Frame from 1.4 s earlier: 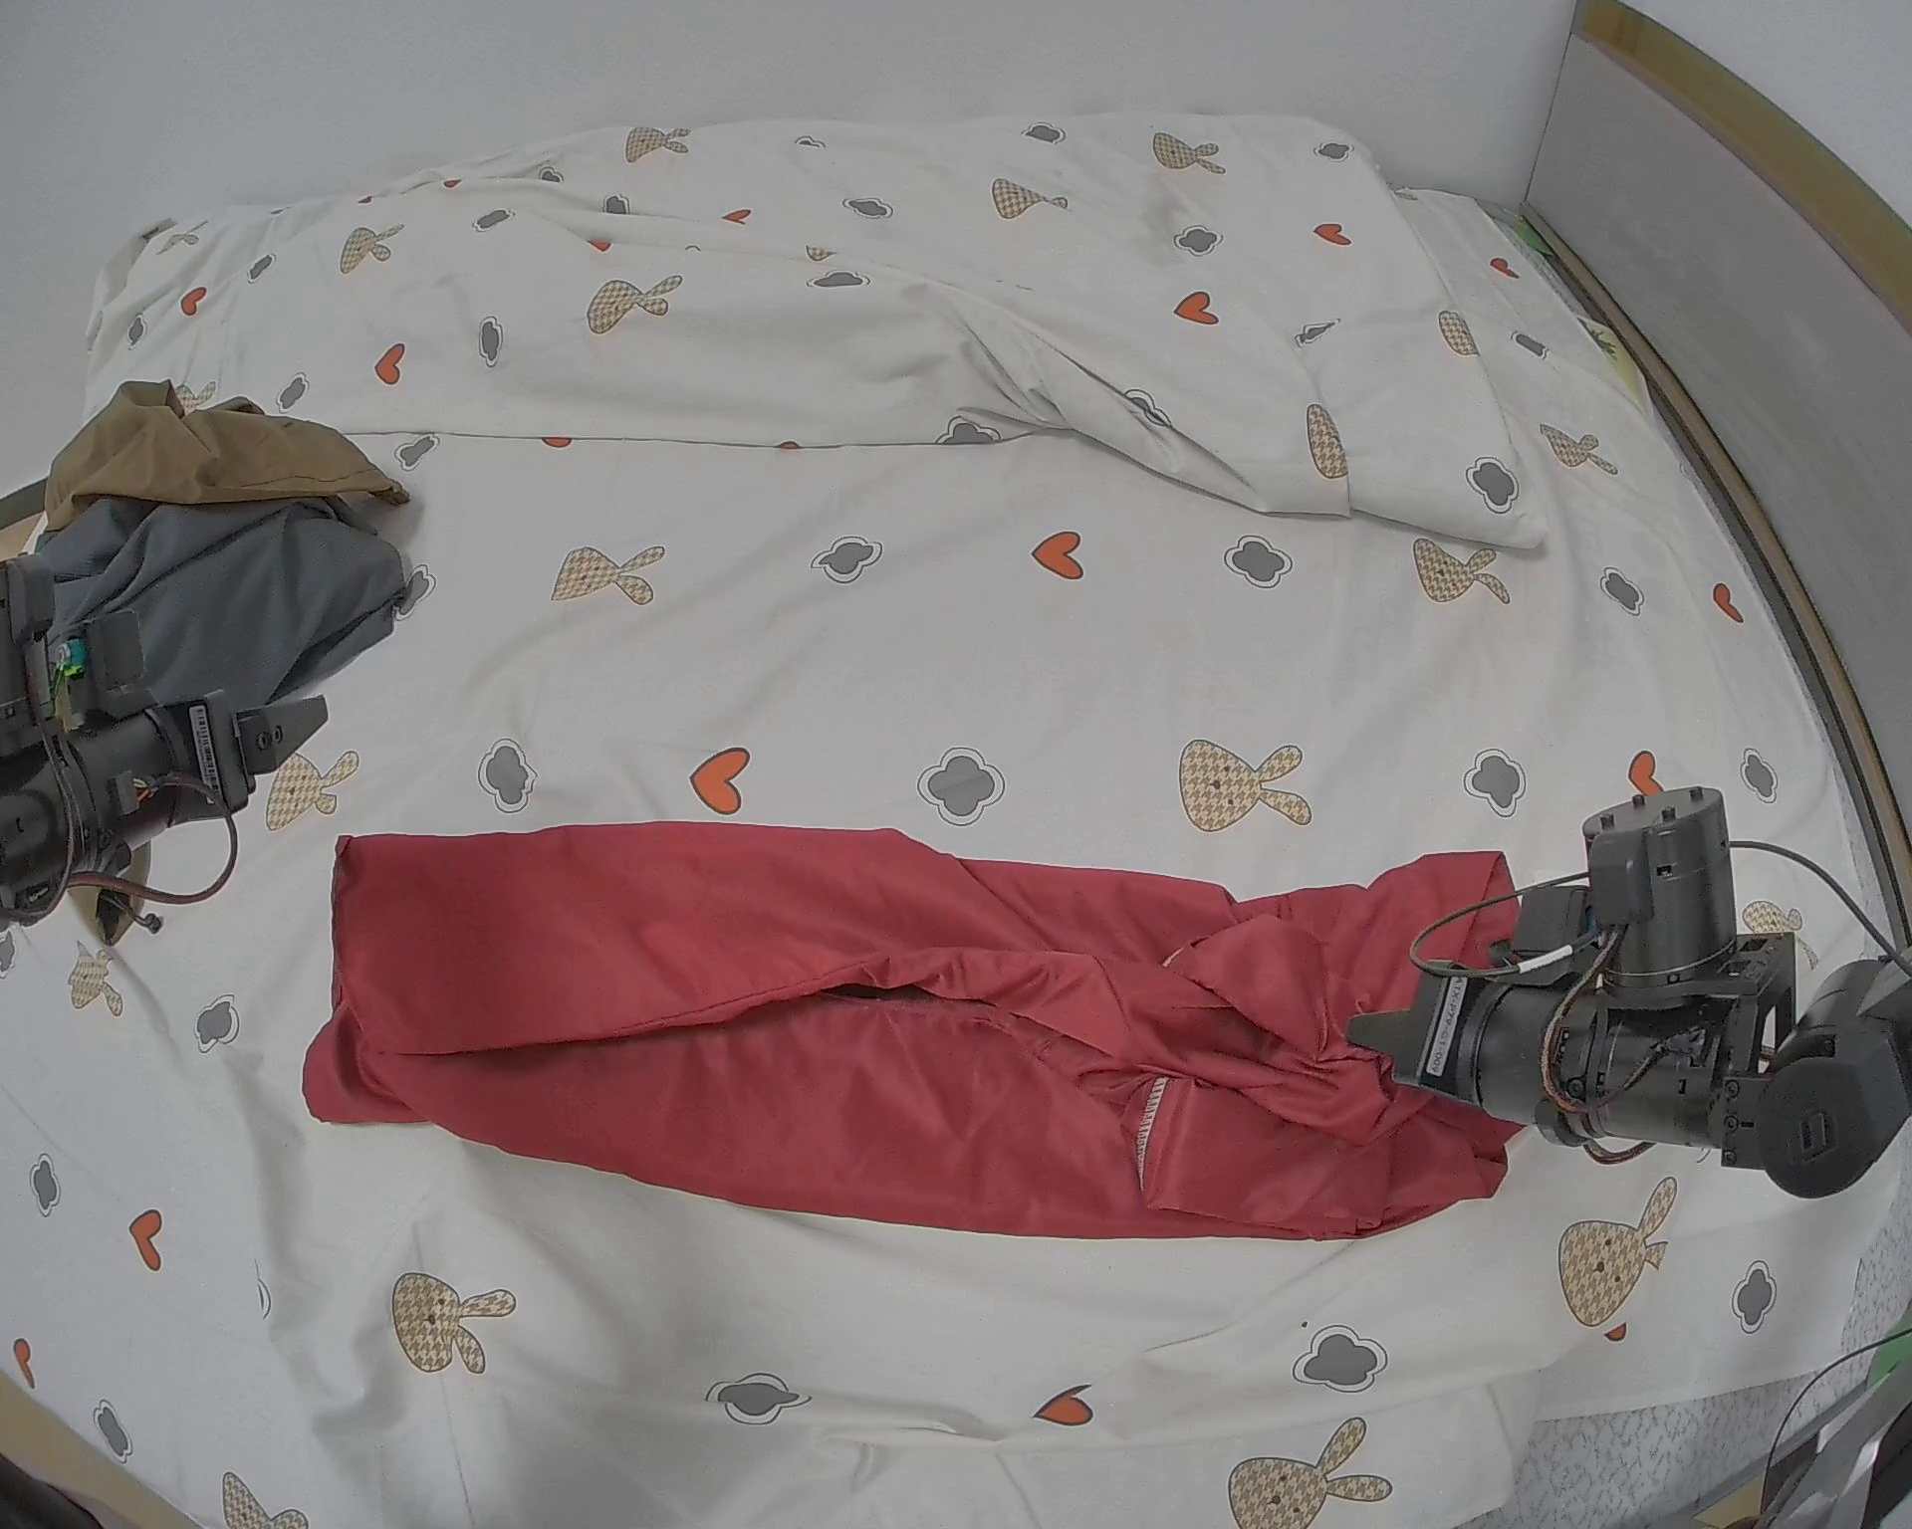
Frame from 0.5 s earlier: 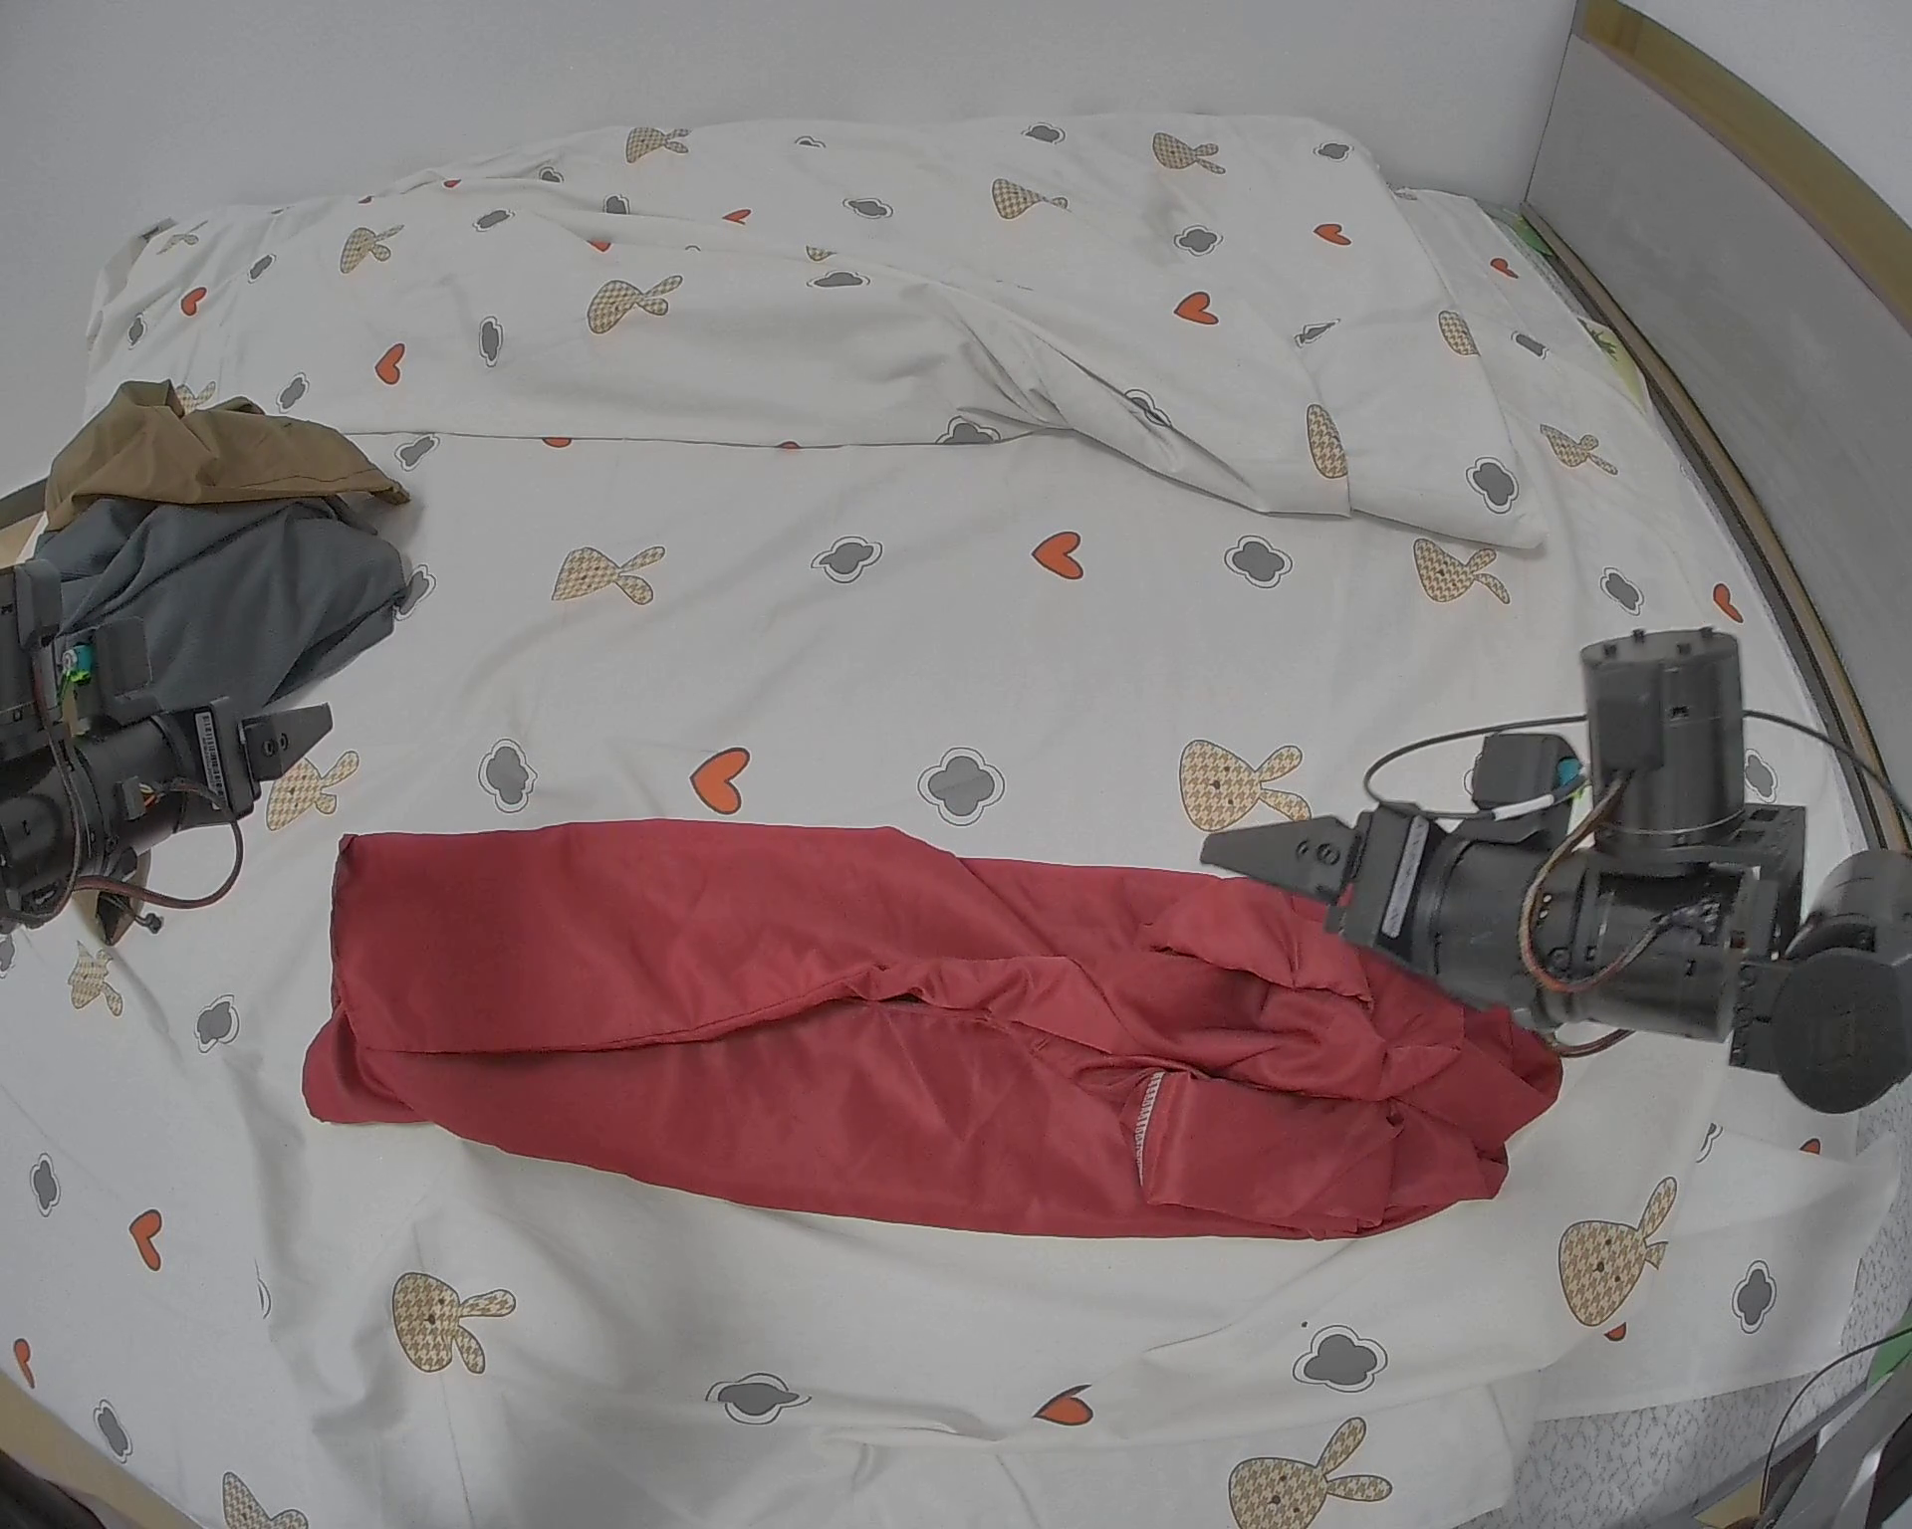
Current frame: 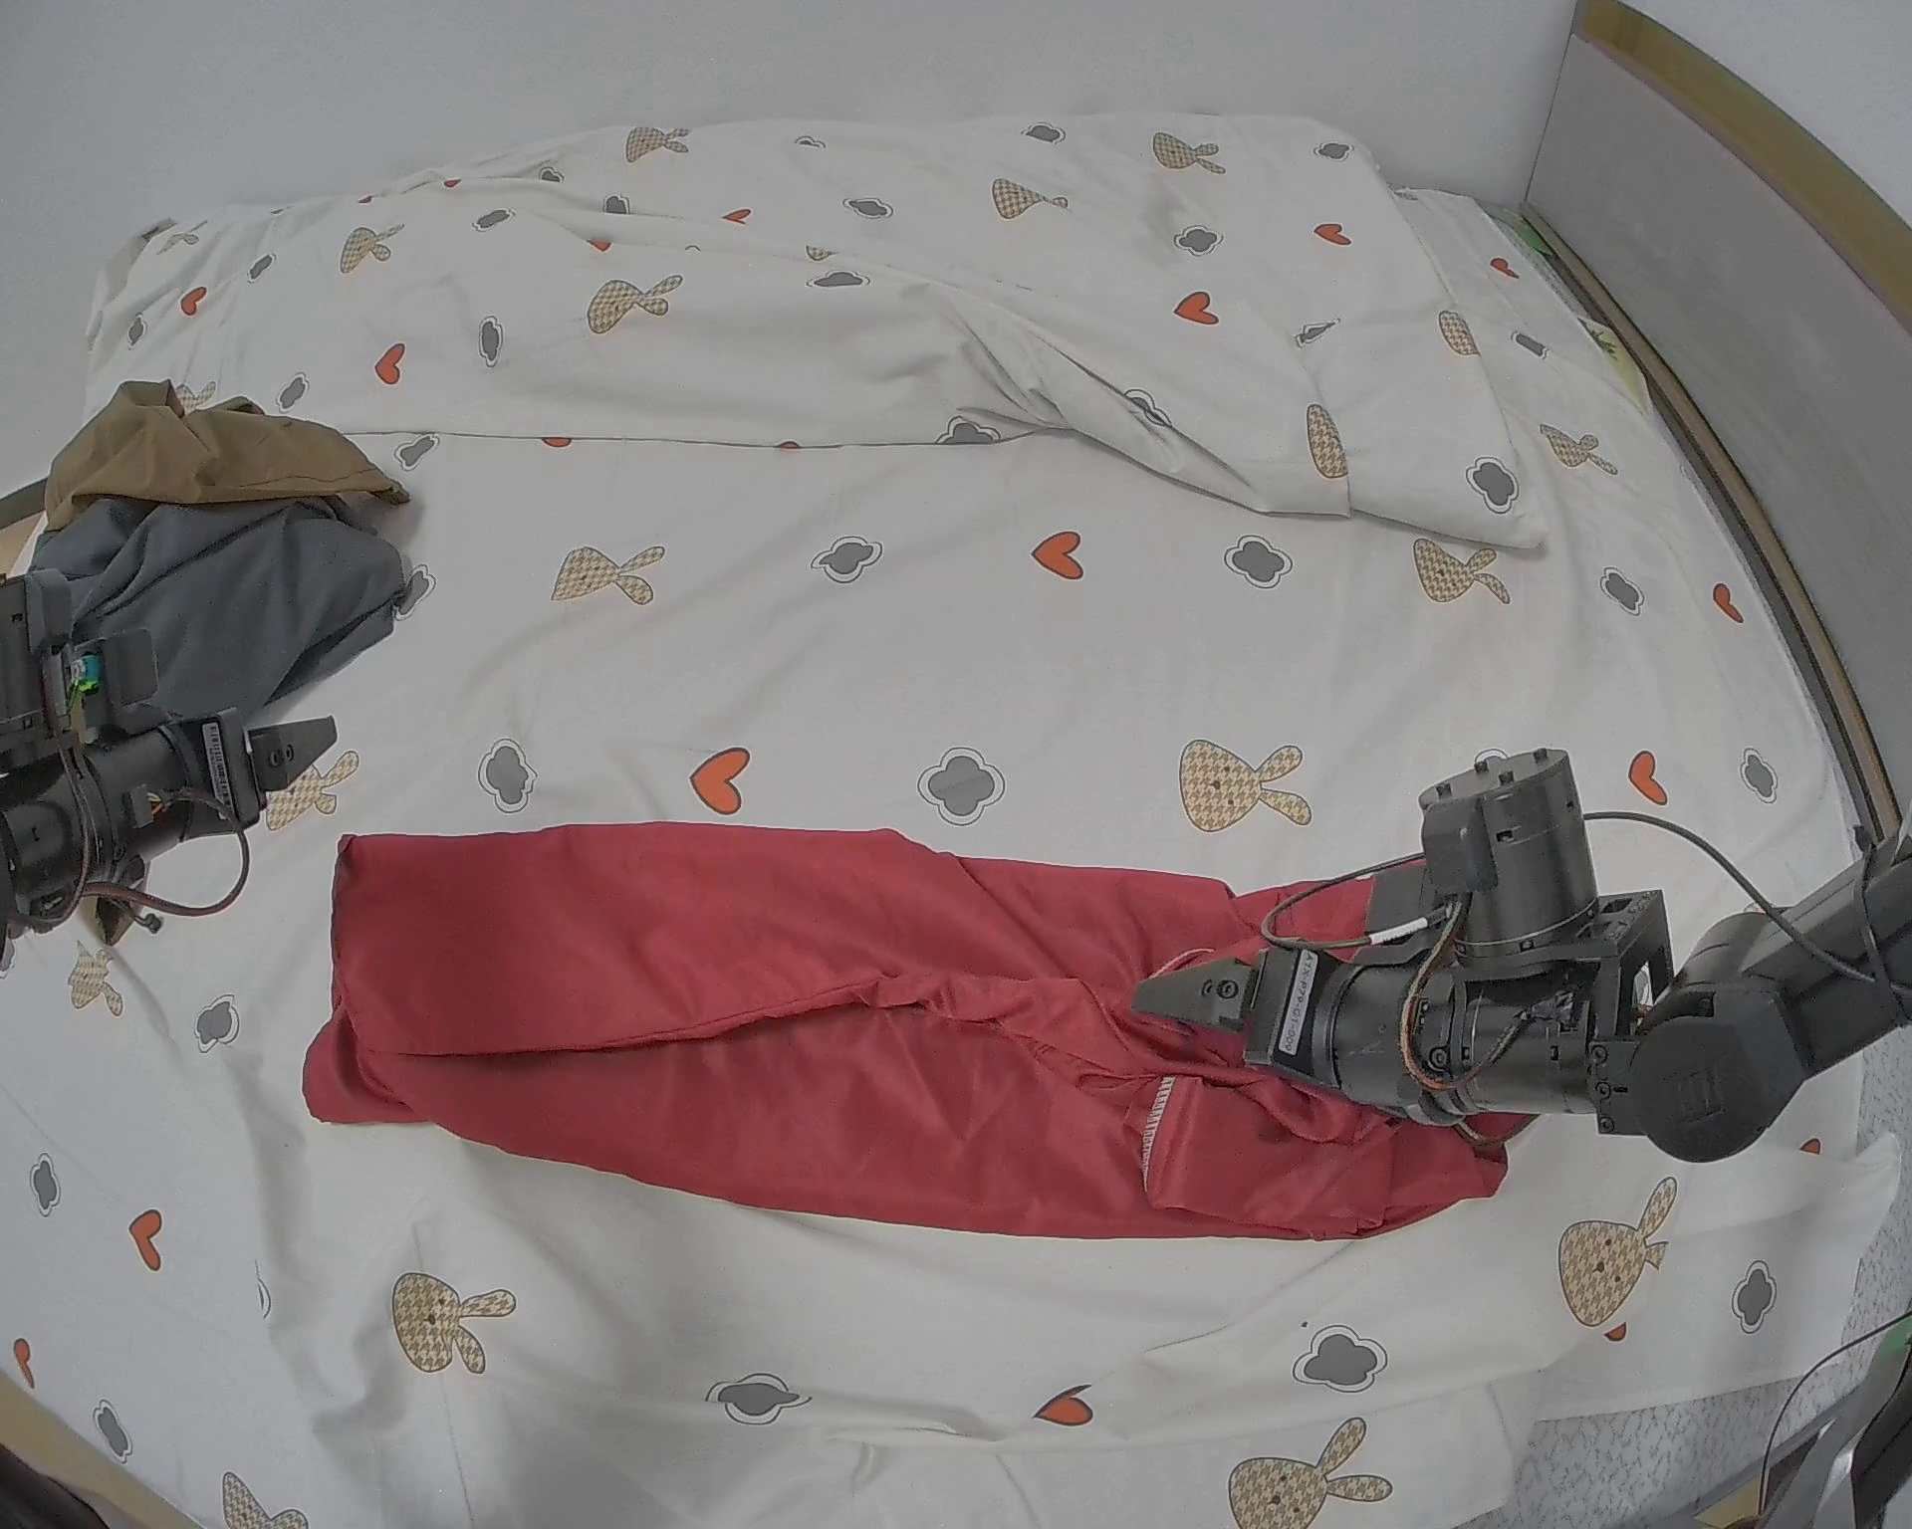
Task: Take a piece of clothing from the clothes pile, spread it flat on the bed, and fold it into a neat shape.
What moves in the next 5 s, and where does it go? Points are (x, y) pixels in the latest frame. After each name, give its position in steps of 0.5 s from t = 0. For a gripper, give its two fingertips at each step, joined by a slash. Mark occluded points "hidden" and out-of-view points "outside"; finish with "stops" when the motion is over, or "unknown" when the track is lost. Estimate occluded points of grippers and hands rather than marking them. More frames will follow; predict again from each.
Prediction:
robot's left gripper: (215, 745)/(334, 726) (124, 698)/(258, 697) (59, 728)/(194, 713) (245, 822)/(362, 809) (300, 915)/(351, 890) (323, 959)/(368, 928) (356, 957)/(395, 929) (372, 938)/(399, 909) (365, 931)/(391, 904) (399, 960)/(422, 942) (383, 929)/(385, 928)
robot's right gripper: (1137, 978)/(1267, 1038) (1194, 912)/(1318, 984) (1374, 726)/(1462, 841) (1433, 676)/(1509, 801) (1447, 662)/(1521, 790) (1446, 667)/(1520, 793) (1443, 672)/(1518, 797) (1441, 674)/(1516, 799) (1435, 683)/(1510, 806) (1431, 689)/(1506, 811) (1425, 695)/(1502, 816)

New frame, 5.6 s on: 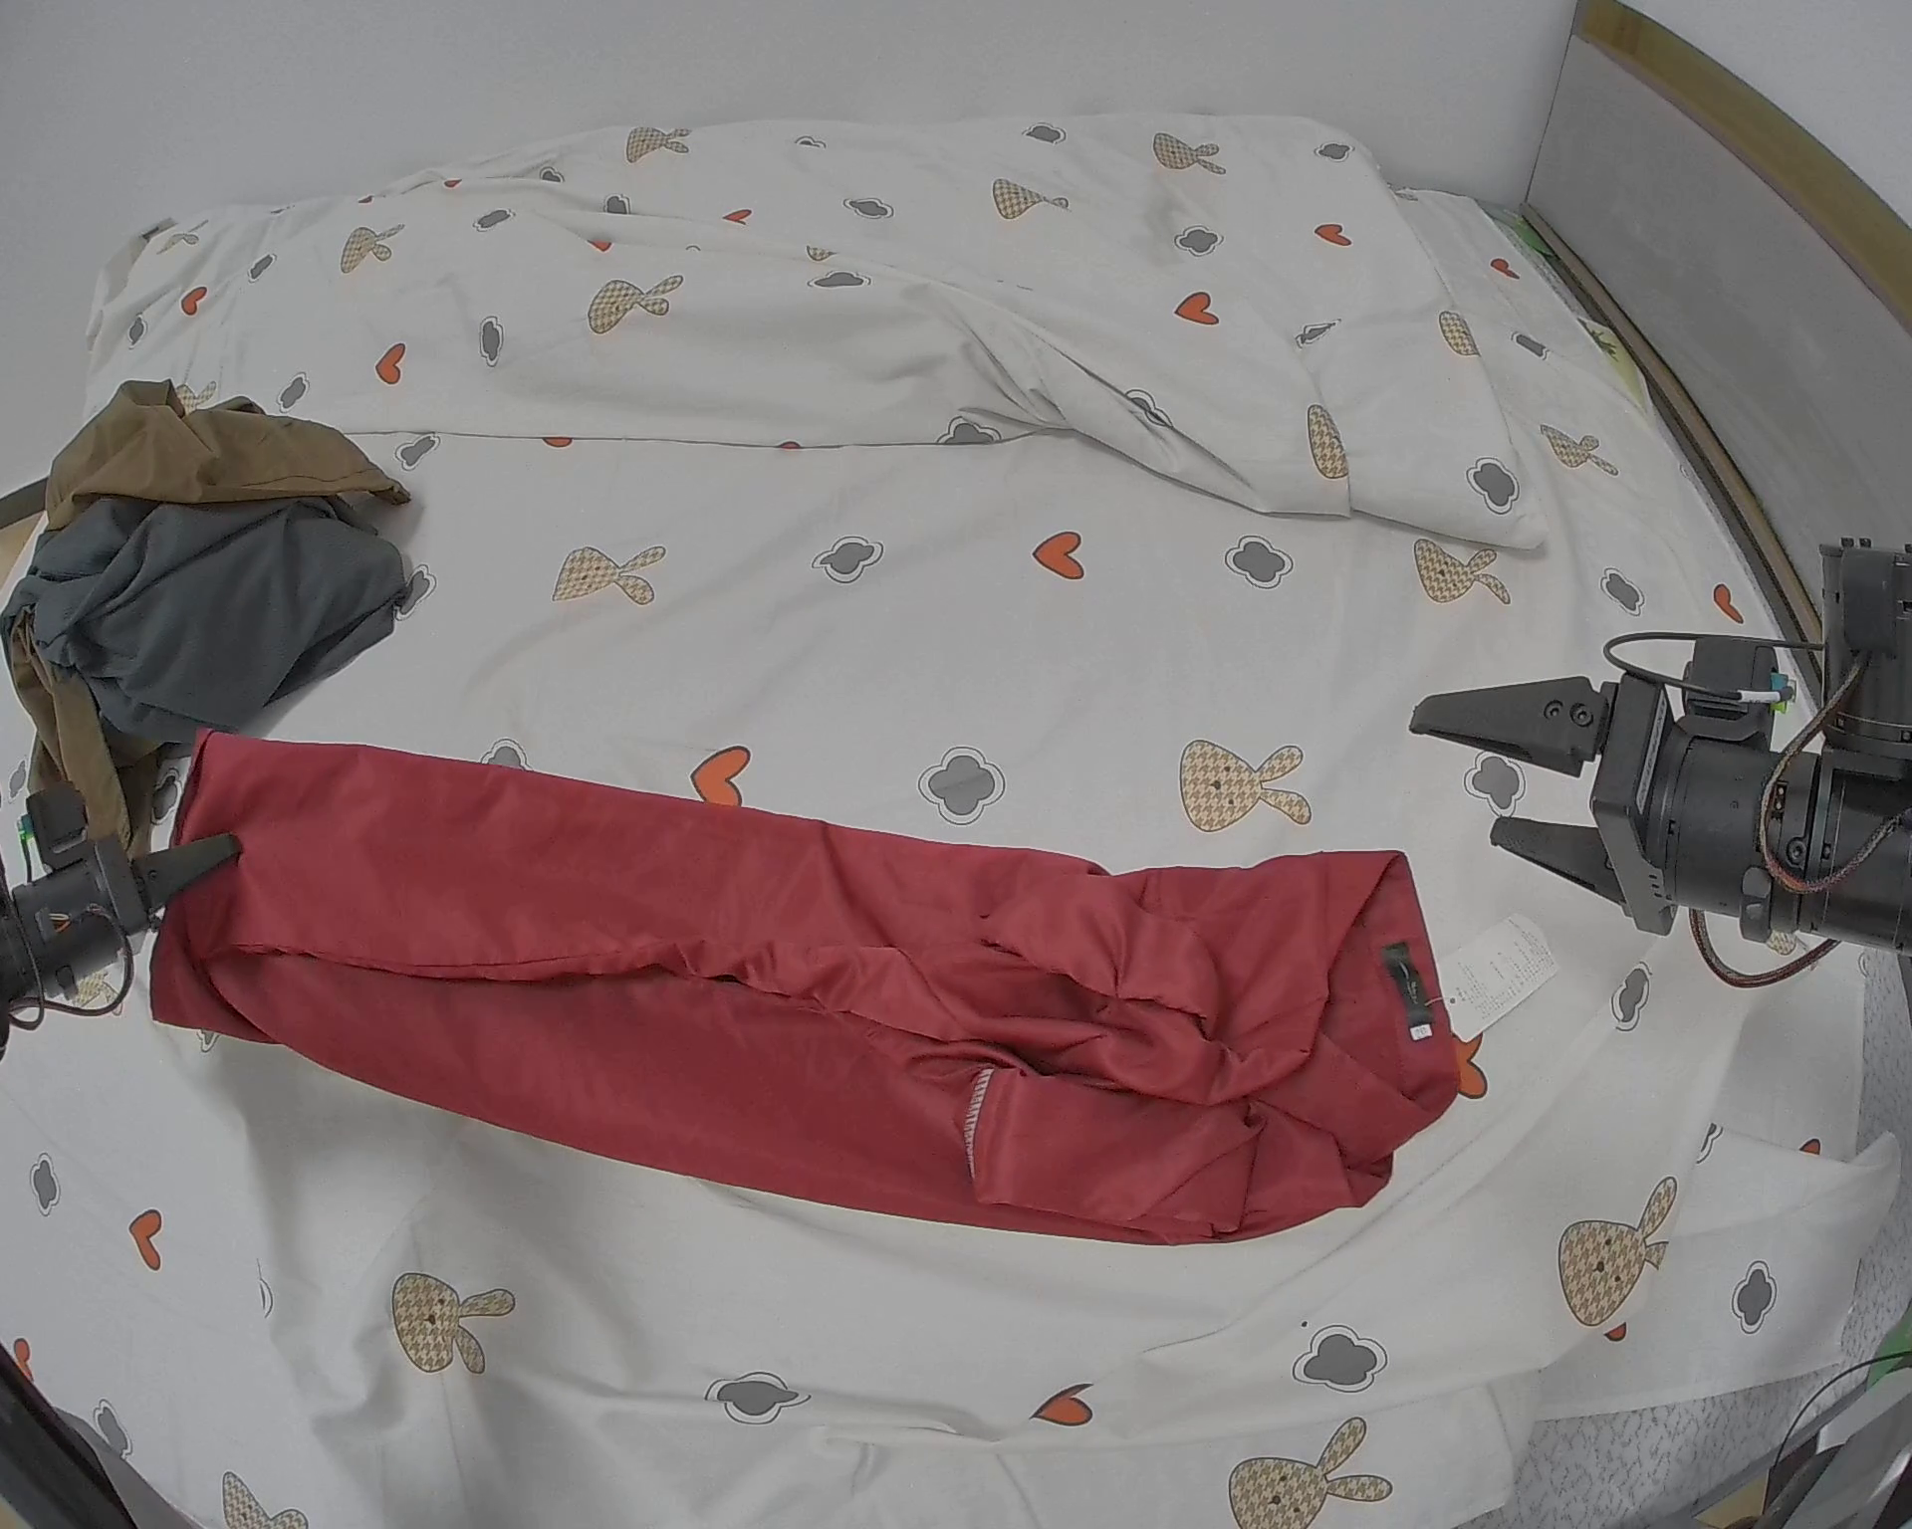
red shirt: (813, 997) (744, 994) (663, 997) (687, 1006) (720, 994) (750, 991) (708, 997) (666, 1003) (657, 1009) (678, 1006) (678, 1018)
robot's left gripper: (239, 844)/(240, 841) (178, 841)/(182, 840) (106, 860)/(111, 859) (220, 854)/(225, 852) (409, 723)/(418, 721) (510, 739)/(520, 738) (522, 764)/(532, 764) (542, 773)/(552, 773) (670, 806)/(682, 807) (820, 896)/(833, 899) (838, 913)/(1027, 952)

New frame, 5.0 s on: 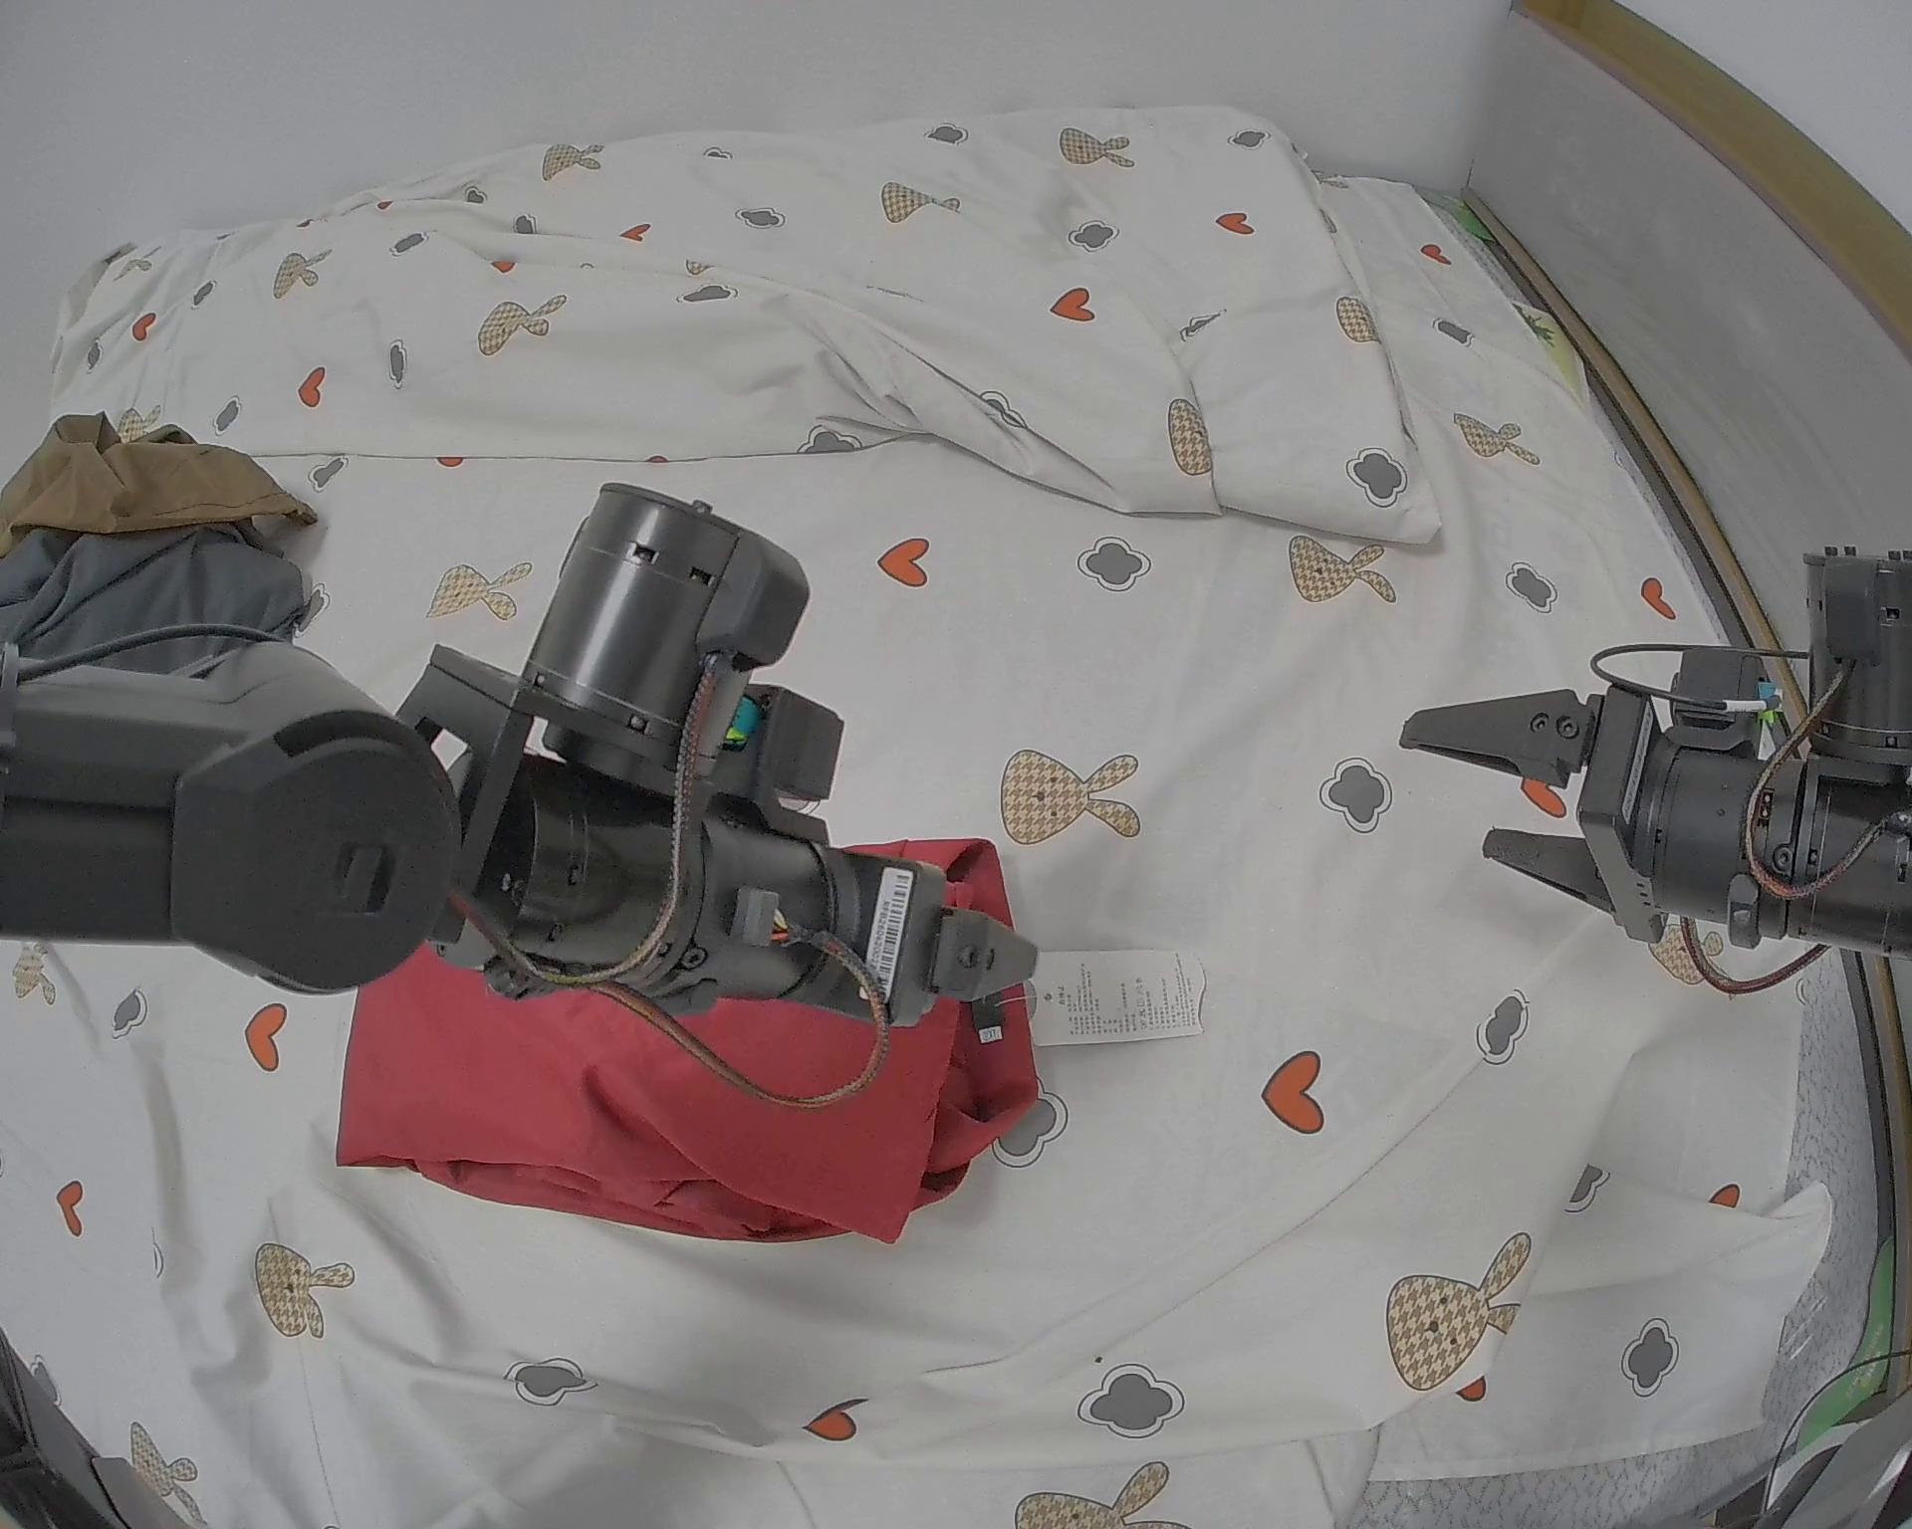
robot's left gripper: (838, 913)/(1027, 952) (673, 904)/(852, 926) (391, 897)/(526, 842) (311, 868)/(428, 799) (298, 860)/(412, 791) (302, 865)/(417, 797) (307, 876)/(424, 810) (312, 880)/(428, 814) (316, 884)/(434, 819) (319, 887)/(436, 823) (321, 899)/(440, 840)
robot's right gripper: (1415, 709)/(1494, 828) (1322, 809)/(1402, 924) (1022, 1100)/(1150, 1168) (837, 1088)/(977, 1158) (823, 1119)/(891, 1154) (936, 1059)/(943, 1065) (1022, 1018)/(1029, 1025) (987, 991)/(1082, 1084) (966, 1010)/(1074, 1099) (912, 1007)/(1023, 1093) (872, 995)/(973, 1075)

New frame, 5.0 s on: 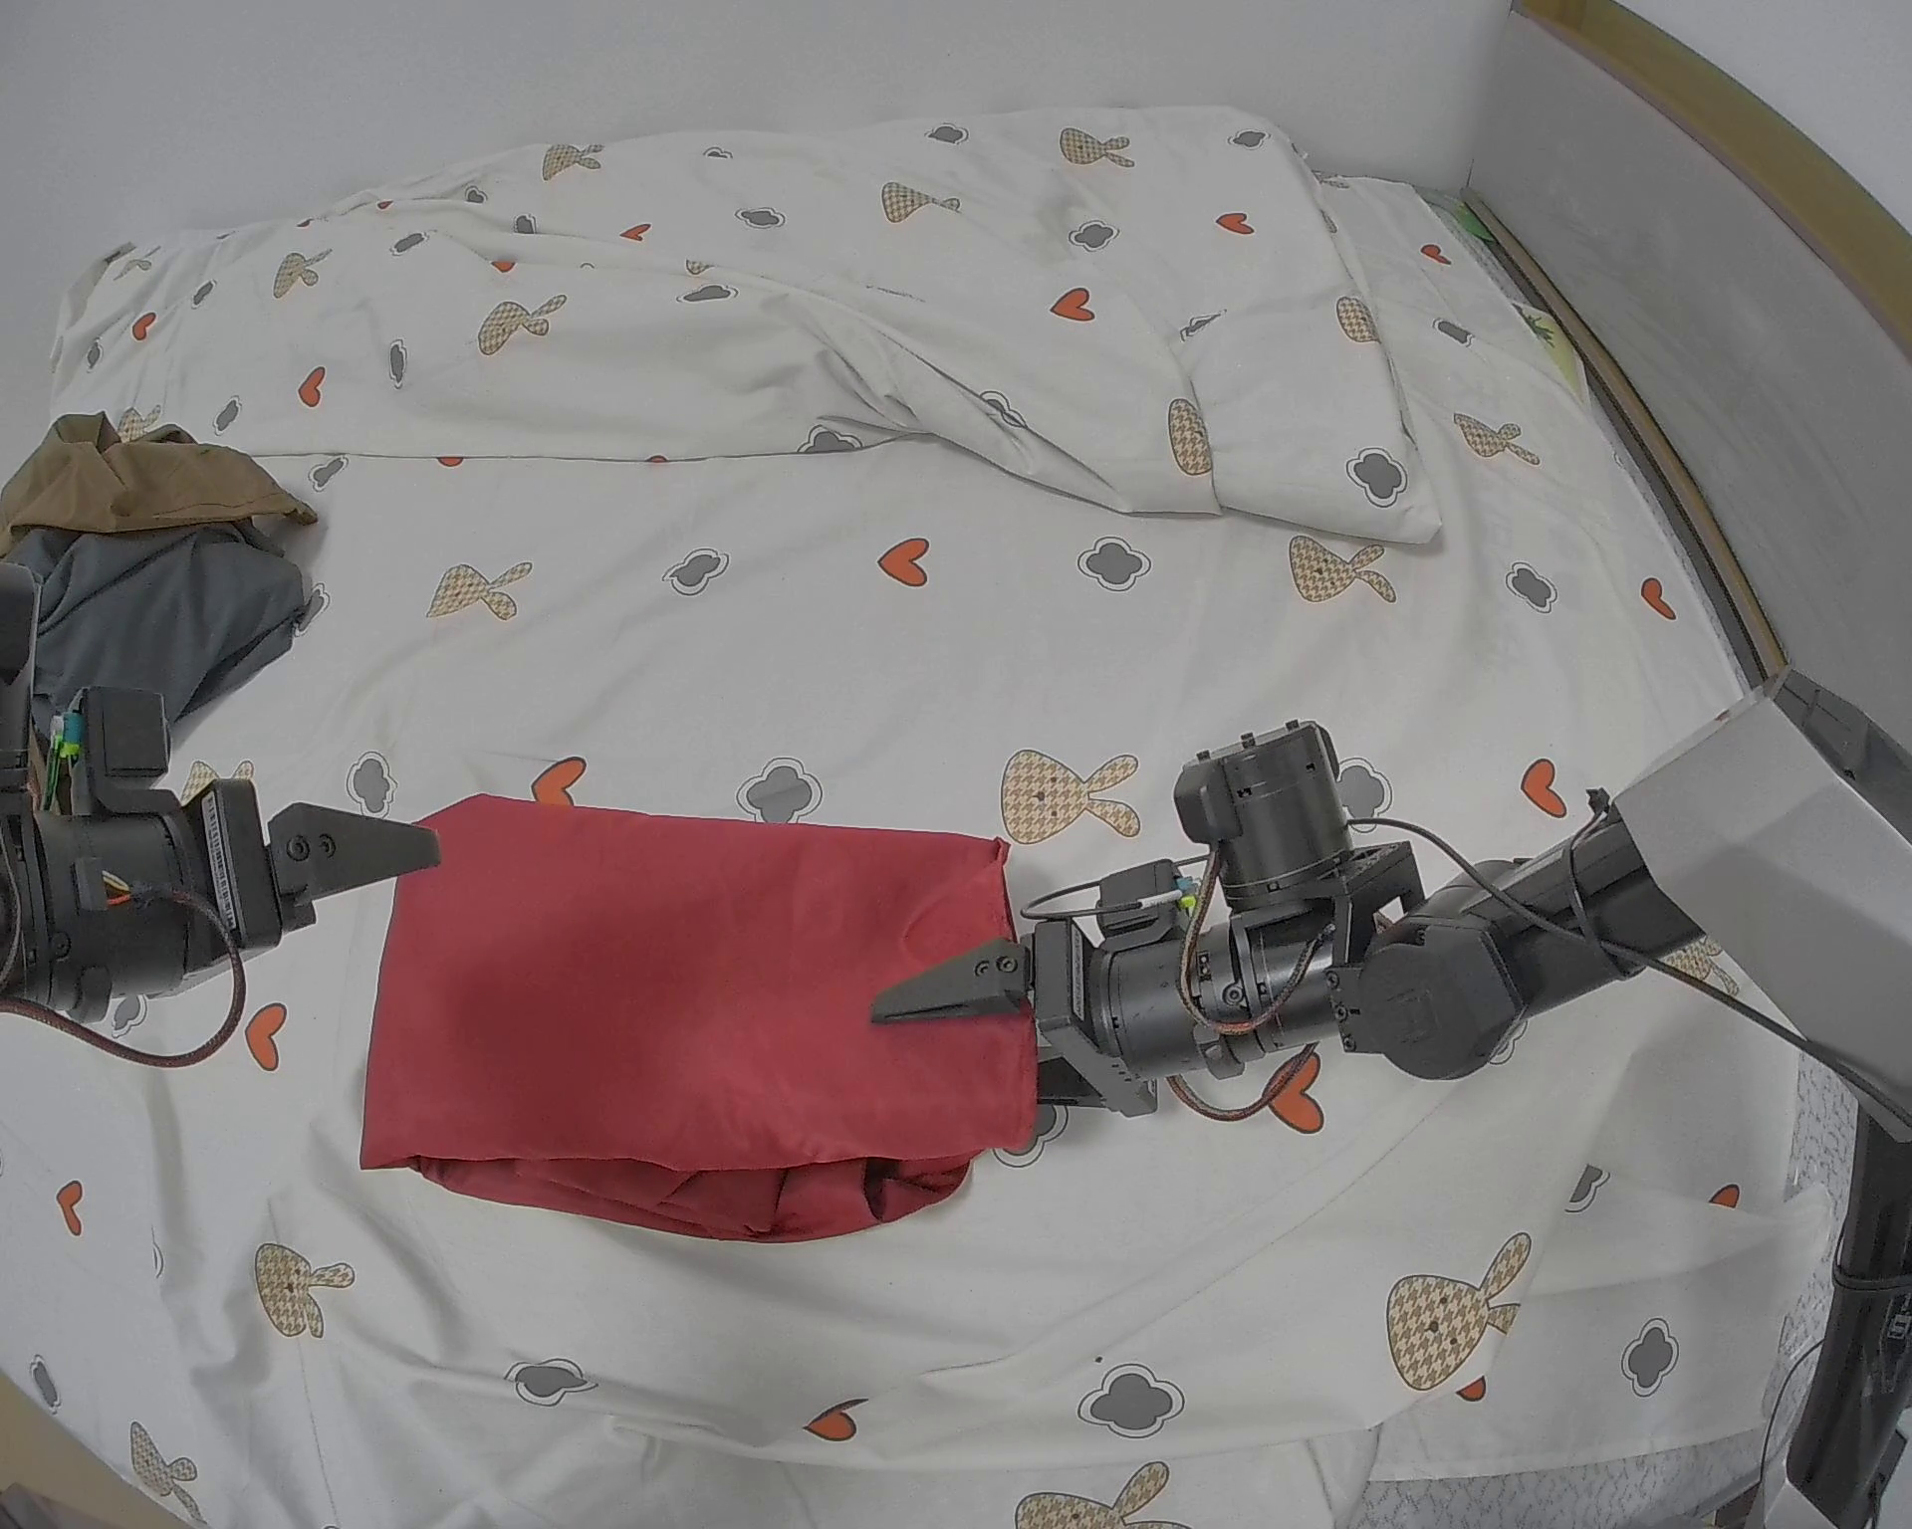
red shirt: (699, 1012) (696, 1012) (738, 1006) (968, 986) (1189, 956) (1389, 918) (1526, 904) (1553, 911) stops
robot's left gripper: (321, 899)/(440, 840) (324, 901)/(442, 842) (323, 901)/(442, 842) (322, 899)/(440, 839) (323, 898)/(442, 838) (327, 901)/(446, 841) (334, 909)/(454, 850) (335, 911)/(455, 852) (252, 883)/(379, 826) (64, 1046)/(186, 1041) outside/(112, 1302)
robot's right gripper: (872, 995)/(973, 1075) (877, 1002)/(927, 1040) (955, 994)/(964, 1003) (1208, 935)/(1215, 945) (1443, 901)/(1449, 909) (1633, 864)/(1638, 872) (1764, 865)/(1769, 873) (1759, 864)/(1826, 925) (1831, 752)/(1895, 812) (1890, 1034)/(1896, 986) (1793, 1484)/(1857, 1315)

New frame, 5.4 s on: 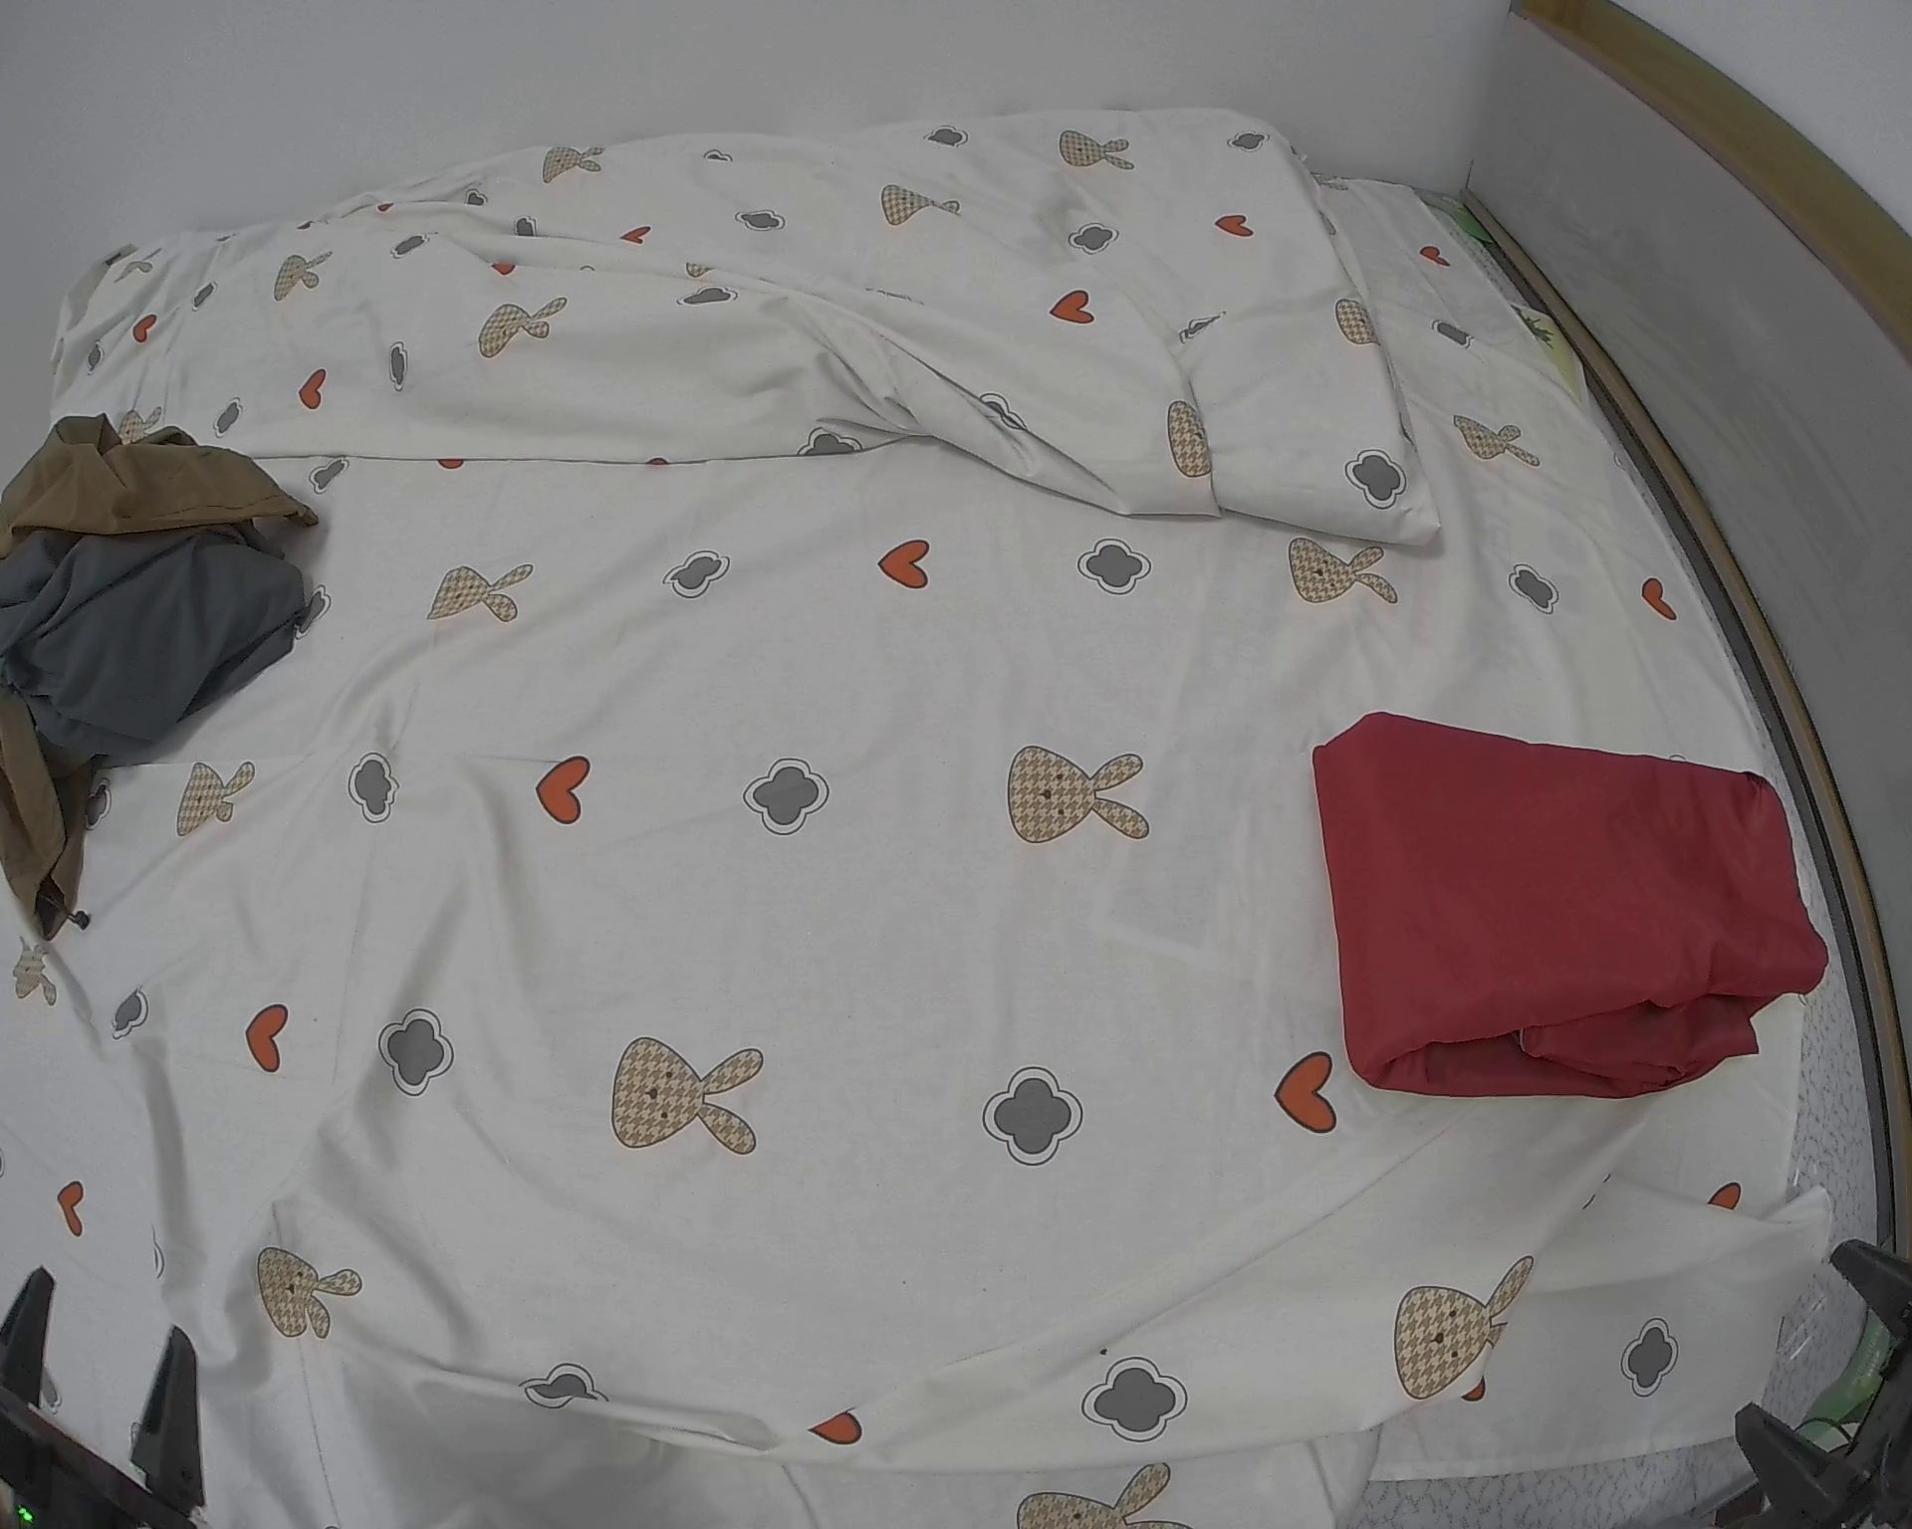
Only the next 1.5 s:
robot's left gripper: (52, 1263)/(178, 1318) (89, 1282)/(225, 1360) stops
robot's right gripper: (1753, 1410)/(1842, 1247) (1764, 1332)/(1865, 1224) (1806, 1277)/(1908, 1197) (1800, 1282)/(1899, 1206)

